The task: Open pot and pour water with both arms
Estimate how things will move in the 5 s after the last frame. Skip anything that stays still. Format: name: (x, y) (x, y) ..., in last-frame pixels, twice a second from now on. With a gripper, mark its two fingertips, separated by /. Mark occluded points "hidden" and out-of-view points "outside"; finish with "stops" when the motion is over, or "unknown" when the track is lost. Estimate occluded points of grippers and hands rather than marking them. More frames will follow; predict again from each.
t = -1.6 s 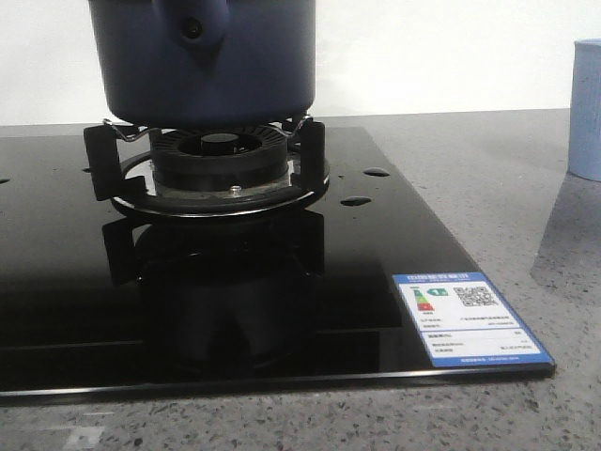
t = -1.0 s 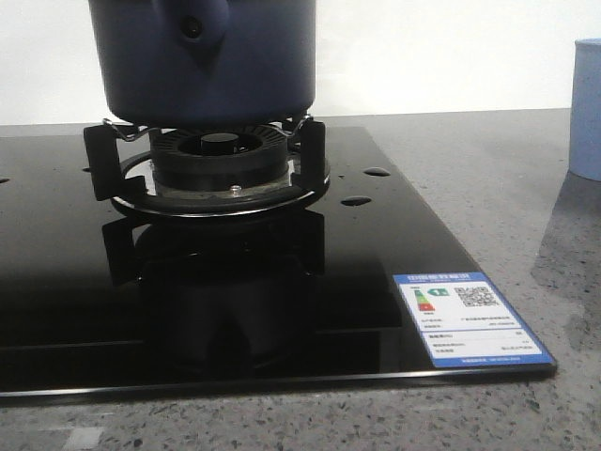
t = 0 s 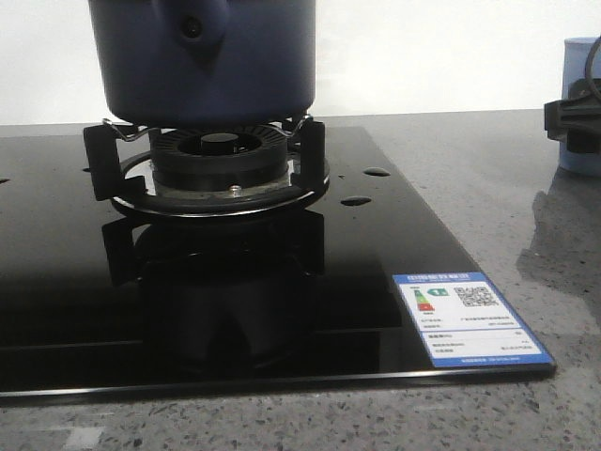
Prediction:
light blue cup: (582, 107) (586, 60) hidden hidden hidden hidden hidden hidden hidden hidden hidden
right gripper: (548, 120)/(578, 97) (559, 73)/(584, 56) outside outside outside outside outside outside outside outside outside

